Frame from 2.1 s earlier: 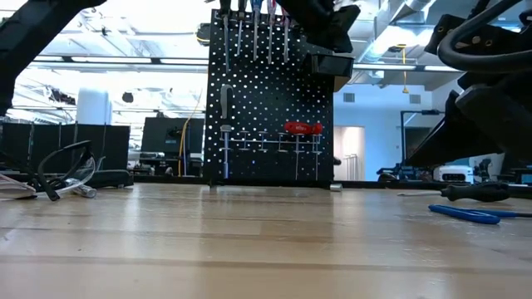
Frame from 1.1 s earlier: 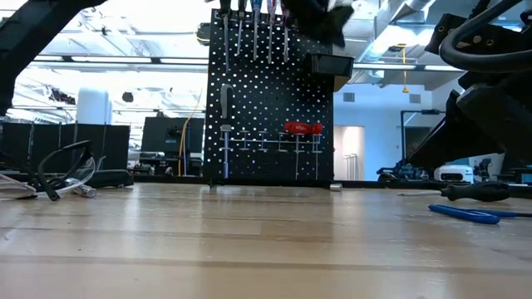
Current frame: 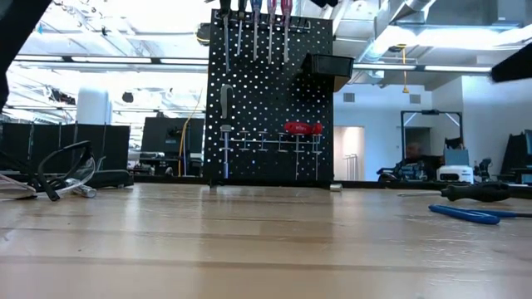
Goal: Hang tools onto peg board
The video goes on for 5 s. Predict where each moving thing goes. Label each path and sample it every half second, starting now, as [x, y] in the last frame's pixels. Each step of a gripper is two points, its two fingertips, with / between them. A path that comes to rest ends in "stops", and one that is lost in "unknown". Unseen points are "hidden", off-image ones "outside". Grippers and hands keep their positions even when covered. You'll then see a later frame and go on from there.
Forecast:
clear safety glasses: [46, 173] [46, 173] [46, 173] [46, 173] [46, 173] [38, 173] [46, 172] [43, 171] [32, 170] [26, 169] [27, 169]
robot's left gripper: [323, 4]/[333, 4] [305, 24]/[315, 25] [242, 31]/[247, 22] [141, 125]/[131, 127] [114, 159]/[97, 166] [77, 157]/[59, 167] [109, 160]/[92, 169] [100, 168]/[81, 174] [96, 187]/[70, 193] [81, 198]/[71, 200] [86, 194]/[83, 195]
robot's right gripper: [491, 73]/[490, 75] [526, 70]/[516, 83] [511, 76]/[505, 87] [479, 94]/[479, 98] [471, 111]/[472, 111] stops

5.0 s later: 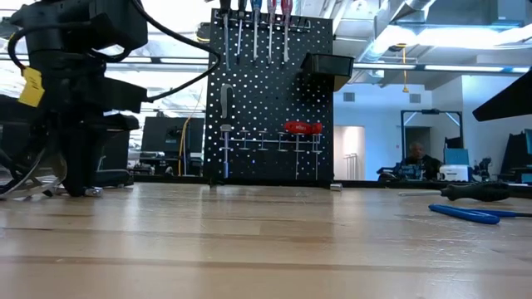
silver metal socket tool: [78, 190] [121, 176] [225, 72] hidden hidden hidden [356, 3] [348, 21] [334, 49] [341, 30] hidden
robot's left gripper: [85, 195]/[81, 196] [133, 178]/[132, 179] [234, 71]/[233, 70] outside outside outside outside [352, 21]/[353, 21] [345, 30]/[346, 30] [339, 35]/[340, 35] [331, 41]/[336, 44]
robot's right gripper: [474, 114]/[474, 114] [474, 115]/[474, 114] [475, 115]/[474, 114] [467, 117]/[469, 115] [473, 123]/[472, 119] [471, 132]/[470, 126] [491, 141]/[486, 140] [484, 135]/[479, 133] [484, 132]/[477, 132] [488, 136]/[479, 135] [487, 138]/[478, 136]

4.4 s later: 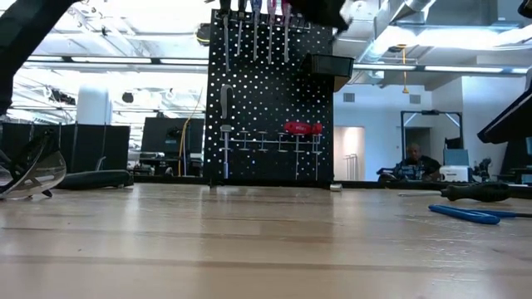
robot's left gripper: [342, 23]/[343, 24] [332, 41]/[336, 44] [336, 4]/[342, 8] outside outside outside outside outside outside outside outside
robot's right gripper: [487, 135]/[479, 134] [488, 138]/[479, 136] [488, 139]/[477, 135] [480, 136]/[468, 133] [446, 138]/[444, 135] [407, 141]/[414, 137] [376, 138]/[390, 139] [362, 138]/[379, 140] stops

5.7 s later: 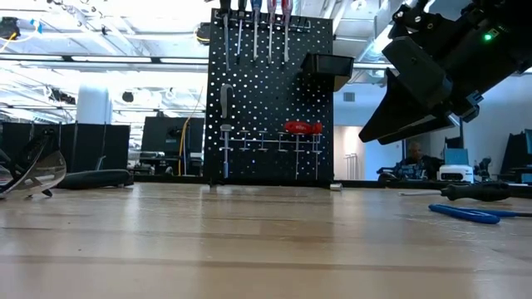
robot's left gripper: outside outside outside outside outside outside outside [268, 1]/outside [266, 5]/outside [260, 14]/[262, 5] [258, 18]/[261, 9]
robot's right gripper: [360, 137]/[378, 139] [360, 136]/[377, 139] [353, 130]/[370, 140] outside outside outside outside outside outside [419, 49]/[414, 54] [315, 28]/[320, 30]

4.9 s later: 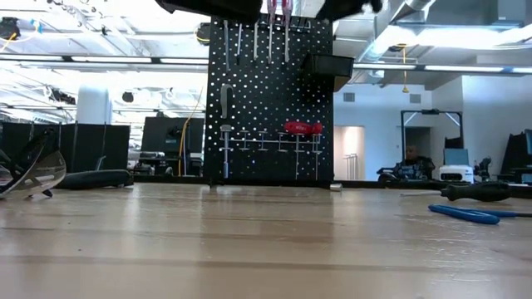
robot's left gripper: [257, 19]/[261, 10] [257, 20]/[261, 10] [252, 14]/[255, 2] outside [311, 9]/outside [317, 9]/outside [314, 26]/[322, 18] [317, 24]/[324, 14] [300, 44]/[307, 37] [296, 39]/[302, 30] [293, 42]/[299, 34]
robot's right gripper: [317, 17]/[322, 19] [305, 57]/[314, 60] [326, 11]/[334, 18] outside outside outside outside outside outside outside outside

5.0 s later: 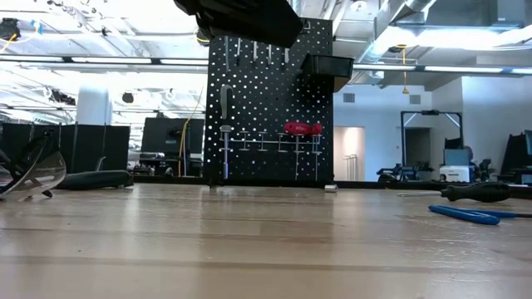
blue-handled tool: [480, 214] [480, 214] [480, 214] [480, 214] [480, 214] [480, 214] [480, 214] [480, 214] [480, 214] [480, 214] [465, 214]
robot's left gripper: [293, 42]/[299, 34] [293, 42]/[299, 33] [240, 72]/[245, 74] [235, 89]/[239, 92] [238, 82]/[243, 84] stops
robot's right gripper: outside outside outside [340, 5]/[340, 6] [327, 37]/[330, 38] [325, 30]/[331, 33] outside outside outside outside outside

